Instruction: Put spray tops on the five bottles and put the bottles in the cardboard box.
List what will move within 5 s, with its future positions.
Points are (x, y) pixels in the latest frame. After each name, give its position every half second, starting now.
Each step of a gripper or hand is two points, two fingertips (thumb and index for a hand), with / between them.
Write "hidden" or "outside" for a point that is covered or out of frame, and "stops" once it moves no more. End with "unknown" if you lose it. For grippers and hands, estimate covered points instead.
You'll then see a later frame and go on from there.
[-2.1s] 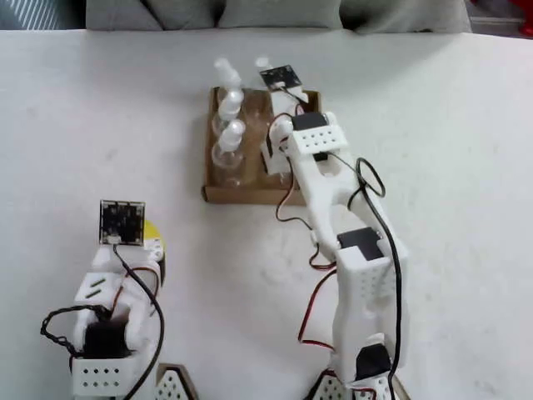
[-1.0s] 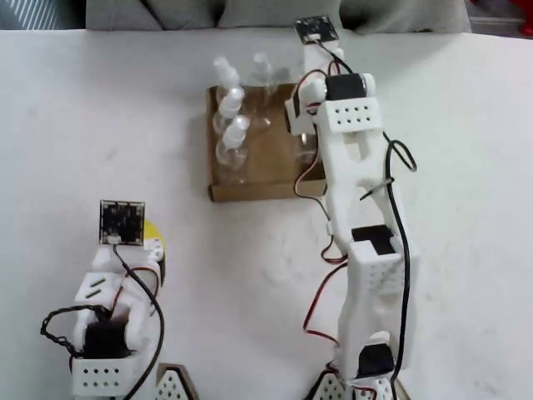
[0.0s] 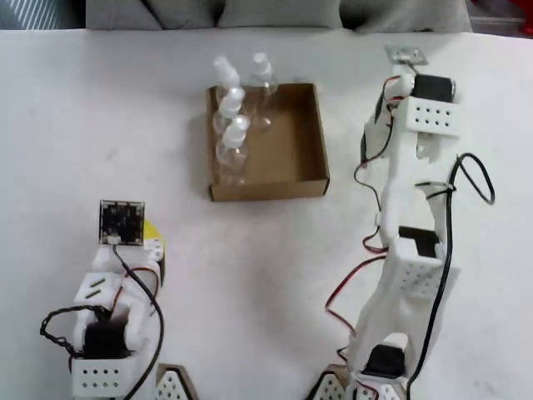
clear bottle without top: hidden (386, 217) (395, 225) stops
white spray top with tube: (315, 95) (315, 95) (315, 95) (315, 95) (316, 92) (319, 88) (323, 84) (329, 76) stops
right gripper: (366, 167)/(395, 168) (366, 214)/(396, 211) (372, 206)/(403, 203) (367, 167)/(393, 158) (349, 138)/(369, 124) (355, 124)/(373, 115) (383, 115)/(401, 113) (410, 117)/(428, 117) (366, 89)/(384, 89) (349, 119)/(368, 115) (356, 117)/(376, 113)

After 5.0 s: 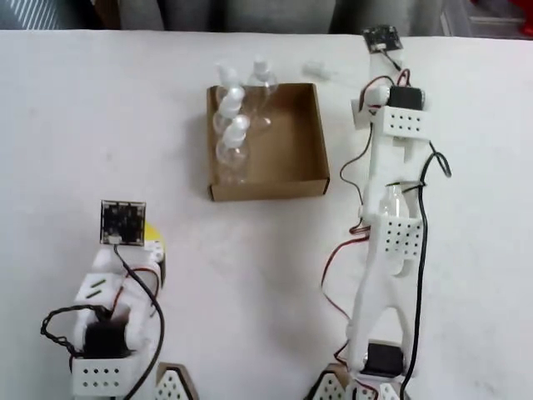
left gripper: (133, 223)/(147, 222) (133, 223)/(147, 222) (134, 232)/(147, 231) (133, 244)/(146, 244) (128, 244)/(140, 244) stops
right gripper: (356, 117)/(376, 113) (365, 112)/(385, 108) (365, 94)/(385, 91) (357, 87)/(376, 82) (357, 91)/(375, 84) (370, 87)/(389, 80) (378, 100)/(396, 93) (385, 114)/(403, 107) (382, 111)/(401, 106) (356, 124)/(377, 117) (323, 150)/(344, 141)

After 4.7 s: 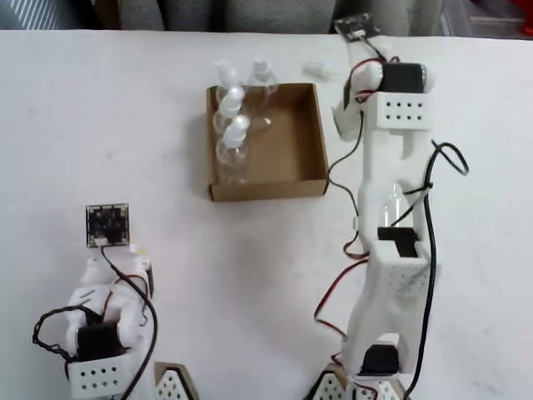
cardboard box: (267, 143) (267, 143) (267, 143) (259, 143) (252, 143) stops
clear bottle with spray top: (232, 151) (232, 151) (232, 151) (222, 149) (214, 148) stops
clear bottle with spray top: (229, 122) (229, 122) (229, 122) (222, 119) (217, 117) stops
left gripper: (125, 244)/(137, 244) (125, 244)/(137, 244) (125, 244)/(137, 244) (125, 244)/(137, 244) (125, 244)/(137, 244) (125, 244)/(137, 244) (122, 245)/(134, 245) (119, 246)/(130, 245) (117, 247)/(129, 246) (112, 249)/(123, 248) (105, 252)/(117, 250)
right gripper: (341, 135)/(363, 127) (311, 160)/(331, 150) (296, 170)/(316, 160) (289, 172)/(310, 163) (290, 170)/(312, 162) (325, 156)/(347, 147) (368, 135)/(390, 125) (379, 126)/(400, 116) (375, 127)/(395, 118) (370, 130)/(390, 121) (373, 127)/(393, 118)
human hand: outside outside outside outside outside outside outside outside outside (473, 167)/(465, 152) (397, 78)/(391, 68)

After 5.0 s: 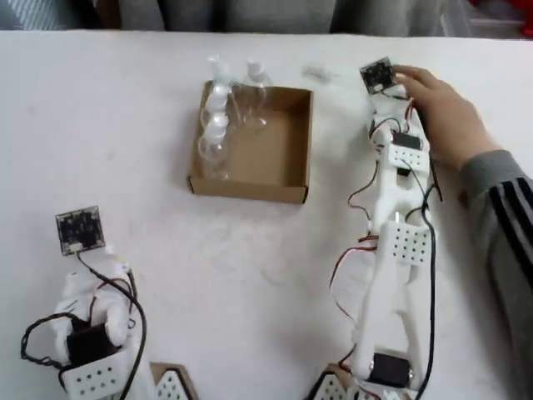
white spray top with tube: (329, 77) (397, 81) (451, 127) (454, 168) (456, 167) (456, 167) (456, 167) (456, 167) (456, 167) (456, 167) hidden
left gripper: (105, 252)/(117, 250) (111, 252)/(123, 251) (117, 252)/(129, 252) stops
human hand: (397, 78)/(391, 68) (449, 107)/(446, 95) (509, 169)/(504, 158) outside outside outside outside outside outside outside outside

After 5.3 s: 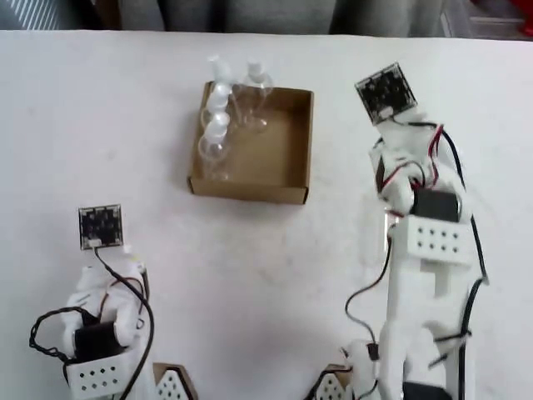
right gripper: (378, 152)/(401, 140) (365, 220)/(386, 210) (355, 278)/(375, 268) (355, 278)/(375, 268) (355, 278)/(375, 268) (403, 248)/(425, 245) (433, 213)/(455, 203) (452, 183)/(471, 170) (453, 163)/(473, 147) (438, 162)/(458, 147) (441, 159)/(456, 147)

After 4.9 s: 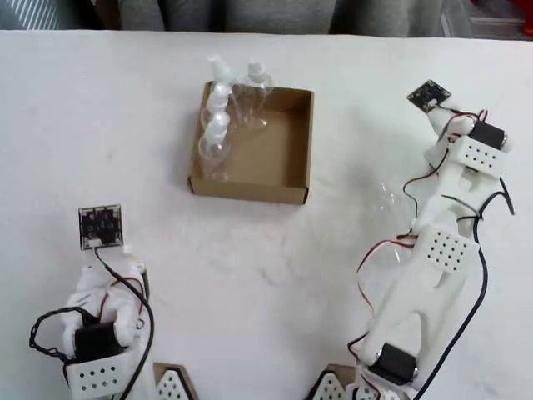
left gripper: (118, 252)/(130, 252) (118, 252)/(130, 252) (118, 252)/(130, 252) (118, 252)/(130, 252) (118, 252)/(130, 252) (118, 252)/(130, 252) (147, 251)/(162, 253) (211, 260)/(235, 269) (227, 264)/(246, 270) (238, 271)/(257, 275) (245, 279)/(269, 283)
right gripper: (436, 165)/(451, 153) (461, 133)/(474, 124) (405, 158)/(420, 152) (344, 204)/(358, 197) (284, 251)/(297, 242) (236, 284)/(247, 274) (283, 257)/(303, 244) (357, 238)/(381, 226) (370, 237)/(397, 224) (375, 239)/(403, 226) (376, 243)/(403, 230)

